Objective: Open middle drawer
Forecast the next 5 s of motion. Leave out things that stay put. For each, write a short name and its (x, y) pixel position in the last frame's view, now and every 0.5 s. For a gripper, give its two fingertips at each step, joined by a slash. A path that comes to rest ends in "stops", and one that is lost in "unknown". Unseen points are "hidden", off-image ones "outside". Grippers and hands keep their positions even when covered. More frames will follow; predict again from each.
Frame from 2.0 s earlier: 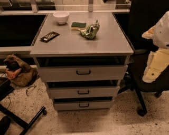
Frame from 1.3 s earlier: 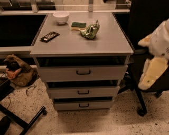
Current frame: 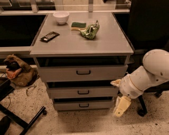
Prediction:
robot gripper: (111, 83)/(115, 116) (107, 86)/(111, 118) (102, 91)/(104, 121) (102, 88)/(102, 118) (100, 86)/(99, 116) (97, 85)/(96, 113) (96, 84)/(95, 112) (94, 85)/(93, 111) (92, 86)/(91, 111) (91, 86)/(89, 110) (90, 85)/(88, 109)

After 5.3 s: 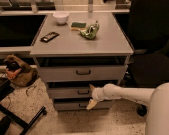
gray drawer with black handle: (83, 90) (83, 90) (83, 90) (83, 90) (83, 90) (83, 91) (83, 92) (83, 92) (83, 94) stops
robot gripper: (90, 85)/(87, 109) (89, 83)/(87, 107) (88, 81)/(86, 104) (88, 82)/(86, 106) (88, 84)/(87, 108) (89, 86)/(89, 110) (89, 88)/(90, 113) (89, 88)/(89, 113) (89, 90)/(90, 115) (89, 92)/(90, 117) (89, 93)/(90, 117)

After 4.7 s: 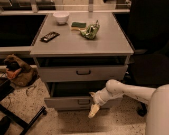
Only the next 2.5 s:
gray drawer with black handle: (83, 95) (83, 95) (83, 96) (84, 101) (84, 103) (84, 103)
robot gripper: (89, 93)/(90, 117) (89, 93)/(89, 118) (87, 94)/(88, 119) (89, 100)/(90, 126) (90, 104)/(90, 130) (91, 107)/(91, 134)

